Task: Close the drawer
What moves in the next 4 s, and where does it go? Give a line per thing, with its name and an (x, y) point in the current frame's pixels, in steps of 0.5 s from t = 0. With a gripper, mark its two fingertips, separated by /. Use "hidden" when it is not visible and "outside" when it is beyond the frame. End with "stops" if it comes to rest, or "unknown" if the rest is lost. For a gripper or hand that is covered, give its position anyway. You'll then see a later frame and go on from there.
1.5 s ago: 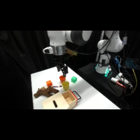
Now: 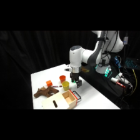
wooden drawer with red front and black handle: (70, 99) (70, 99) (69, 99) (69, 99) (67, 101) (63, 104) (59, 105) (56, 104) (55, 104)
wooden box with slotted top: (56, 104) (56, 104) (56, 104) (55, 104) (53, 105) (50, 105) (49, 105) stops
black robot gripper: (72, 82)/(78, 88) (74, 87)/(79, 93) (74, 91)/(80, 97) (71, 92)/(77, 97) (70, 95)/(75, 101) (67, 99)/(71, 105) (62, 100)/(66, 106) (59, 99)/(63, 105) (58, 99)/(61, 105)

